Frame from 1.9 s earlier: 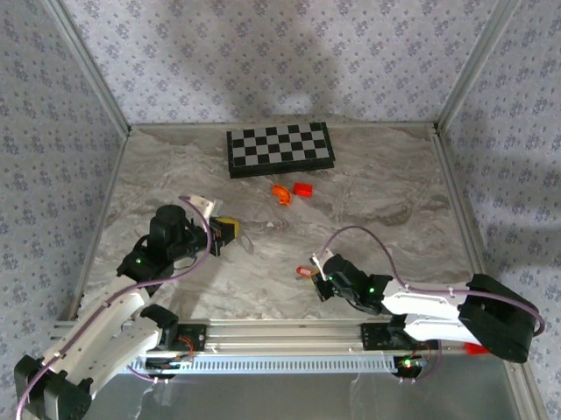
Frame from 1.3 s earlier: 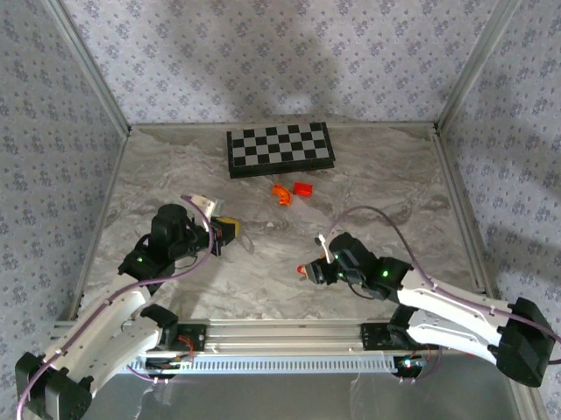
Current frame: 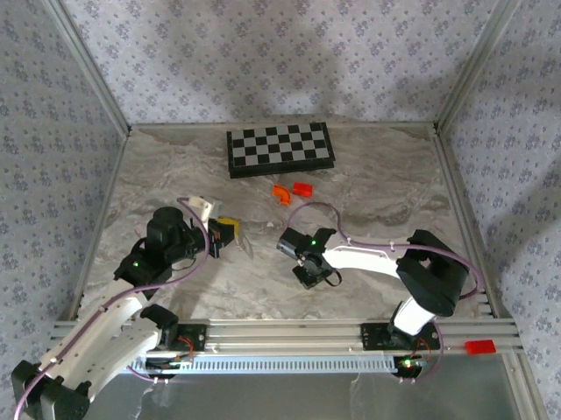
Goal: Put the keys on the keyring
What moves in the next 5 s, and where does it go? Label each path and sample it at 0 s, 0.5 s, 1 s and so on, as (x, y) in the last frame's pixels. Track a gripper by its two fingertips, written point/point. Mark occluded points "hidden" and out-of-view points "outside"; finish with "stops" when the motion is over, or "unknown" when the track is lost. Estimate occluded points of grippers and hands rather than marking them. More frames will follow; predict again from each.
robot's right gripper: (308, 280)/(317, 274) (311, 278)/(315, 275) (313, 275)/(314, 274) (315, 272)/(316, 272) (318, 277)/(318, 277) (324, 278)/(327, 277) (308, 273)/(321, 268) (309, 274)/(323, 268) (312, 277)/(321, 272) (317, 277)/(321, 274) (322, 274)/(323, 274)

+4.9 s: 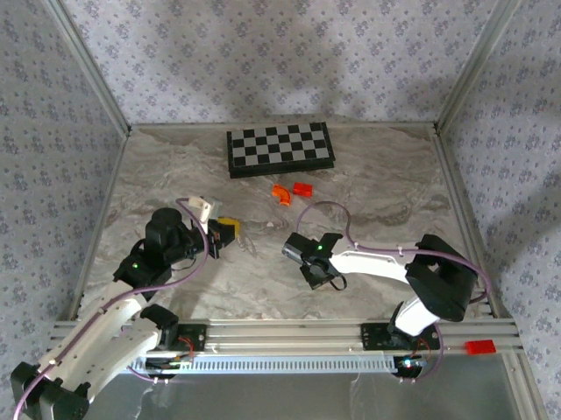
metal keyring with keys: (246, 241) (248, 241) (257, 253) (267, 263) (274, 269) (279, 272) stops
key with red tag: hidden hidden (303, 265) (299, 266) (293, 268) (288, 269) stops
robot's left gripper: (238, 224)/(238, 224) (238, 224)/(238, 224) (250, 233)/(250, 233) (267, 251)/(267, 251) (275, 255)/(275, 255) (276, 257)/(276, 257) stops
robot's right gripper: (321, 274)/(322, 274) (323, 273)/(323, 272) (309, 258)/(310, 258) (300, 266)/(300, 265) (296, 262)/(296, 262) (292, 262)/(292, 261) stops

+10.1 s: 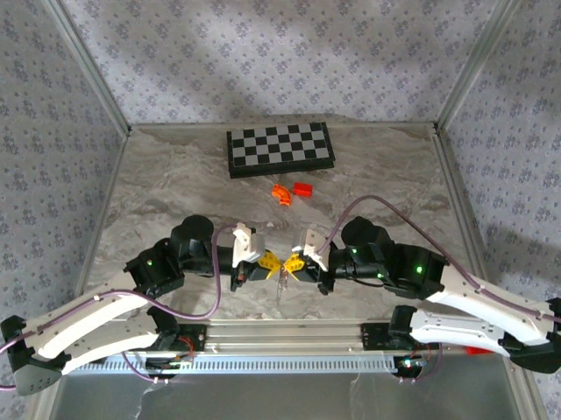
robot's left gripper: (280, 264)/(280, 264) (280, 266)/(280, 266) (280, 263)/(280, 263) (283, 253)/(283, 253) (284, 260)/(284, 260) (283, 260)/(283, 260) (283, 260)/(283, 260) (283, 260)/(283, 260) (282, 258)/(282, 260) (274, 250)/(276, 262) (278, 259)/(279, 270)
robot's right gripper: (286, 267)/(286, 267) (286, 273)/(286, 272) (290, 271)/(290, 270) (293, 276)/(296, 264) (294, 275)/(298, 256) (291, 265)/(294, 252) (289, 265)/(291, 255) (287, 262)/(288, 260) (287, 261)/(287, 261) (290, 262)/(291, 262) (287, 266)/(287, 265)

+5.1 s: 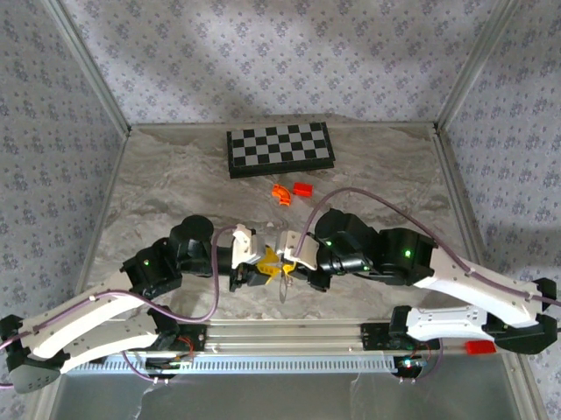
robot's left gripper: (278, 260)/(279, 269) (279, 267)/(279, 267) (280, 260)/(280, 260) (284, 261)/(284, 261) (284, 261)/(284, 261) (280, 256)/(281, 268) (286, 265)/(286, 271) (287, 269)/(287, 269) (284, 265)/(284, 265) (284, 266)/(284, 266) (283, 256)/(284, 264)

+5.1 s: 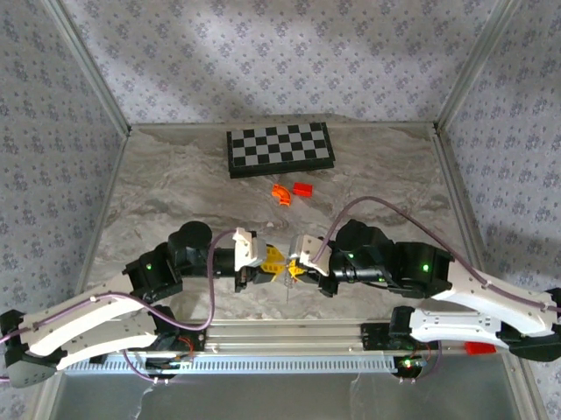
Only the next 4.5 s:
key with red tag: (293, 277) (292, 280) (291, 279) (289, 273) (287, 270) (287, 271) (288, 273) (290, 270) stops
robot's right gripper: (291, 269)/(291, 268) (291, 271)/(291, 270) (290, 269)/(290, 269) (290, 264)/(290, 264) (289, 264)/(291, 254) (290, 264)/(291, 259) (292, 262)/(292, 262) (295, 261)/(295, 261) (292, 262)/(292, 262) (289, 262)/(291, 254)

